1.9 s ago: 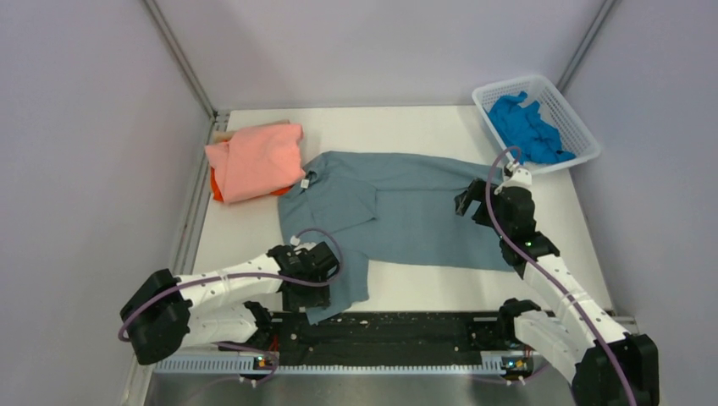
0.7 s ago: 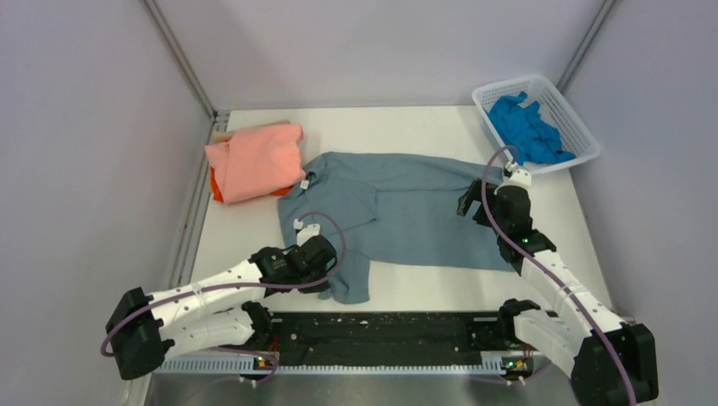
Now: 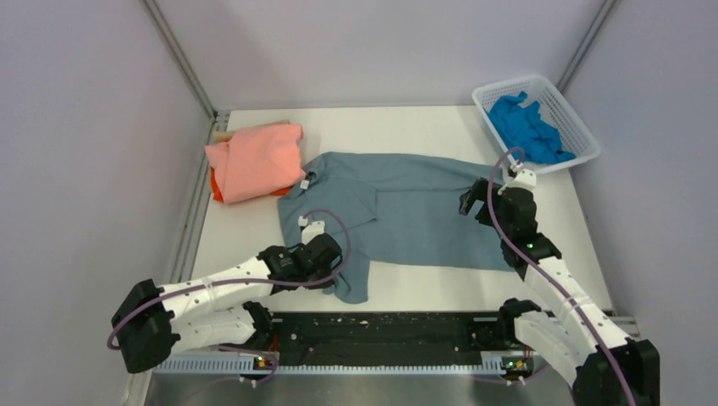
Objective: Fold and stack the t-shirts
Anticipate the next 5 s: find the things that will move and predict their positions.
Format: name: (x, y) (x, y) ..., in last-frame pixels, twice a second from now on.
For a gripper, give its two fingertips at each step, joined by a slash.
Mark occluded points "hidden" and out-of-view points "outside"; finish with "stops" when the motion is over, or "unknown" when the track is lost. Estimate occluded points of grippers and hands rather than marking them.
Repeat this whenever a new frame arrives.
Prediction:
grey-blue t-shirt: (388, 215) (389, 215) (390, 213) (391, 211) (393, 209) (394, 206) (395, 198) (393, 193) stops
robot's left gripper: (330, 280)/(330, 280) (334, 275)/(334, 275) (342, 266)/(342, 266) (342, 264)/(342, 264) (345, 253)/(345, 253) (342, 236)/(342, 236) (320, 197)/(320, 197) (318, 174)/(318, 174) (316, 169)/(318, 169) (311, 188)/(337, 178) (338, 199)/(361, 189)
robot's right gripper: (463, 196)/(493, 204) (464, 197)/(495, 207) (480, 232)/(507, 253) (484, 244)/(503, 271) (492, 247)/(495, 250) (493, 243)/(494, 243) (497, 210)/(497, 211) (495, 193)/(495, 193) (491, 185)/(493, 186) (483, 171)/(502, 185) (485, 180)/(505, 194)

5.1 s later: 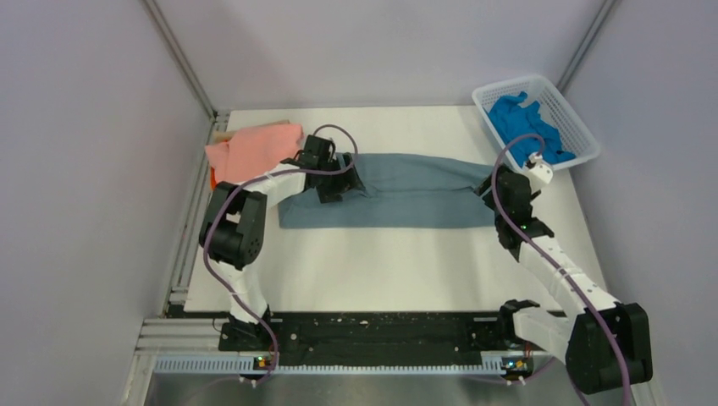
grey-blue t-shirt: (393, 192) (393, 192) (393, 192) (393, 192) (397, 188) (402, 185) (408, 191) (413, 197) (416, 203) stops
robot's left gripper: (343, 198)/(365, 188) (360, 179)/(381, 170) (316, 198)/(343, 191) (319, 229)/(344, 219) (329, 209)/(354, 199) (339, 187)/(364, 177) (339, 184)/(365, 174) (346, 167)/(370, 155) (380, 142)/(399, 128) (371, 129)/(391, 115) (347, 137)/(372, 127)
robot's right gripper: (485, 181)/(504, 194) (471, 192)/(492, 204) (476, 177)/(498, 188) (460, 185)/(482, 195) (454, 197)/(474, 205) (457, 215)/(478, 224) (451, 171)/(474, 179) (444, 186)/(465, 193) (389, 258)/(409, 258) (360, 256)/(380, 252) (405, 238)/(426, 236)

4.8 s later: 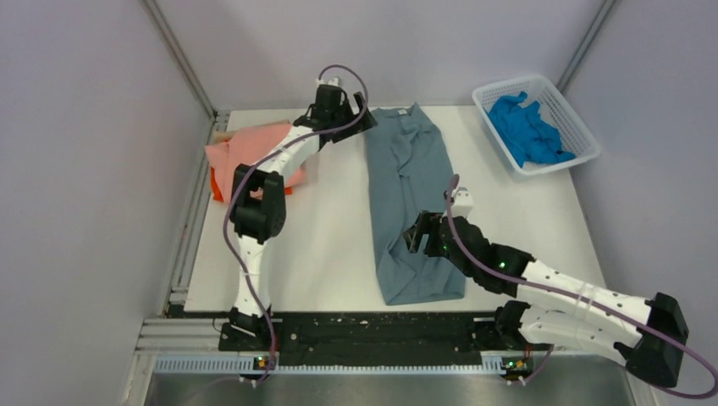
grey-blue t-shirt: (416, 209) (416, 209) (416, 208) (415, 208) (417, 209) (417, 209) (417, 208) (409, 205) (402, 204) stops
robot's left gripper: (352, 134)/(376, 124) (355, 161)/(381, 155) (374, 177)/(399, 173) (374, 180)/(399, 176) (370, 184)/(396, 180) (378, 256)/(403, 260) (390, 294)/(403, 297) (388, 295)/(388, 295) (349, 282)/(349, 282) stops
robot's right gripper: (403, 232)/(428, 232) (405, 260)/(420, 257) (405, 267)/(412, 265) (419, 273)/(419, 272) (426, 296)/(442, 297) (436, 259)/(469, 263) (453, 270)/(480, 280) (451, 266)/(475, 275) (409, 280)/(431, 278) (415, 296)/(431, 295) (427, 304)/(429, 304)

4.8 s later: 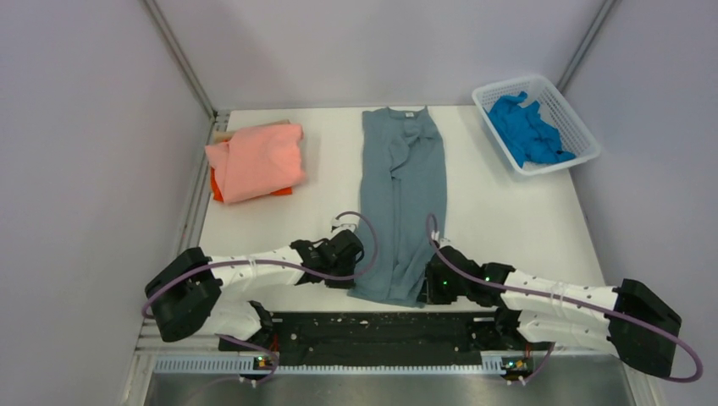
grey-blue t-shirt: (399, 206) (401, 196) (403, 186) (405, 178) stops
robot's left gripper: (353, 286)/(353, 286) (356, 288)/(356, 288) (370, 242)/(370, 242) (374, 198)/(374, 198) (371, 182)/(371, 182) (370, 186)/(370, 186) (365, 181)/(369, 180) (344, 172)/(370, 164) (370, 212)/(395, 209) (374, 222)/(398, 220) (368, 222)/(392, 220)
robot's right gripper: (418, 299)/(420, 299) (436, 308)/(436, 308) (430, 249)/(431, 249) (438, 212)/(439, 212) (435, 189)/(435, 189) (435, 188)/(435, 188) (436, 185)/(437, 185) (422, 163)/(451, 167) (397, 207)/(422, 206) (387, 174)/(413, 176) (402, 140)/(431, 143)

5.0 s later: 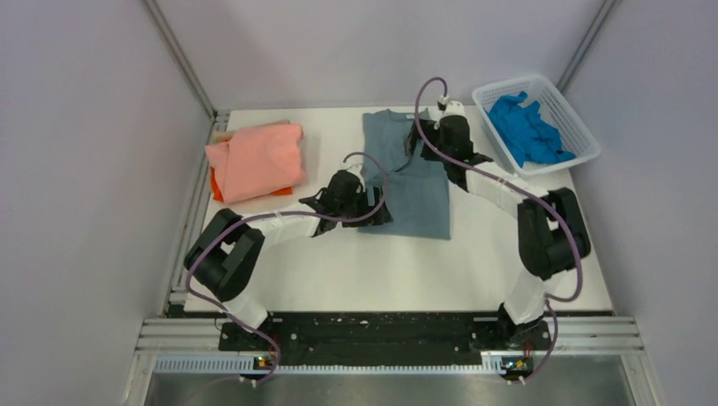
grey-blue t-shirt: (405, 174) (405, 174) (406, 174) (406, 173) (406, 173) (405, 175) (402, 187) (400, 190) (400, 186) stops
robot's left gripper: (367, 221)/(392, 219) (343, 227)/(369, 223) (370, 228)/(371, 228) (373, 226)/(373, 226) (374, 226)/(374, 226) (371, 228)/(371, 228) (364, 237)/(364, 237) (359, 199)/(359, 199) (358, 165)/(358, 165) (359, 172)/(360, 172) (353, 167)/(378, 159)
robot's right gripper: (404, 143)/(433, 145) (437, 221)/(464, 227) (439, 223)/(460, 230) (439, 233)/(452, 236) (433, 226)/(439, 227) (431, 228)/(431, 228) (433, 229)/(434, 228) (431, 195)/(432, 195) (429, 162)/(430, 162) (419, 161)/(420, 161) (414, 151)/(435, 155)

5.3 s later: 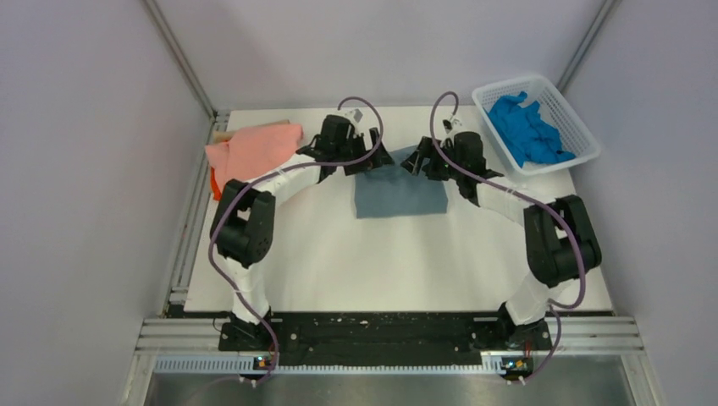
grey-blue t-shirt: (401, 184) (399, 184) (398, 192) (401, 231) (401, 231) (397, 233) (386, 237) (386, 237) (390, 237) (333, 210) (301, 194)
robot's left gripper: (369, 169)/(393, 162) (367, 158)/(391, 151) (363, 184)/(387, 178) (350, 198)/(378, 194) (375, 226)/(401, 226) (374, 241)/(399, 240) (343, 224)/(371, 222) (320, 233)/(348, 226) (357, 218)/(358, 218) (322, 193)/(322, 193) (279, 171)/(279, 171)
robot's right gripper: (402, 164)/(421, 167) (392, 148)/(410, 154) (398, 171)/(415, 177) (418, 188)/(443, 192) (419, 198)/(442, 199) (409, 224)/(433, 229) (451, 197)/(478, 204) (450, 207)/(479, 214) (453, 209)/(482, 216) (457, 209)/(487, 217) (460, 208)/(490, 218)

